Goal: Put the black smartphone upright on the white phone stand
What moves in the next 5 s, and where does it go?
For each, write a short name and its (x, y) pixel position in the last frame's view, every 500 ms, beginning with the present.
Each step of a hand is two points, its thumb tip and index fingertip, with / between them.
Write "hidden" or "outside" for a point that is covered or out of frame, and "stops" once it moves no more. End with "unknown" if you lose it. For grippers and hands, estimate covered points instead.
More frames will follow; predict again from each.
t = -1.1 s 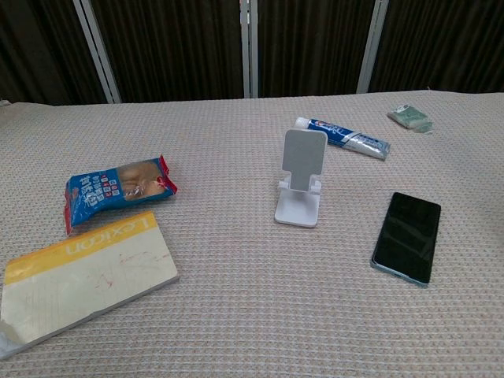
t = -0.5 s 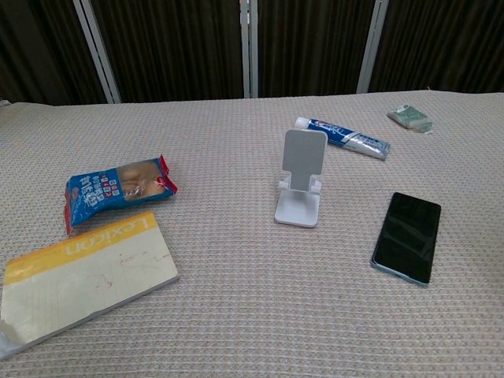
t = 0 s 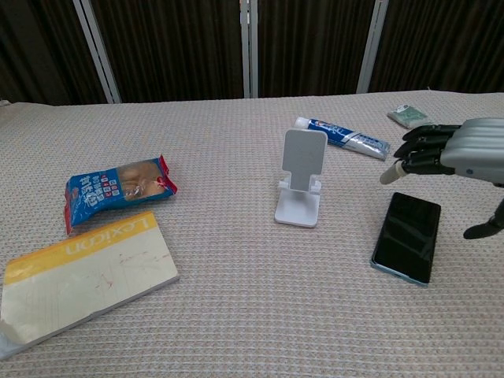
black smartphone: (407, 238) (407, 238) (407, 238) (403, 210) (382, 128) (335, 81) (309, 104) (308, 120) (309, 129) (306, 133) (308, 136)
five-fingered robot hand: (465, 235)/(382, 180) (441, 252)/(373, 220) (434, 251)/(374, 230) (426, 228)/(370, 205) (406, 147)/(345, 131) (360, 106)/(294, 108) (334, 130)/(272, 133) (333, 146)/(273, 149) (335, 156)/(272, 156) (335, 162)/(262, 157) (354, 157)/(263, 136)

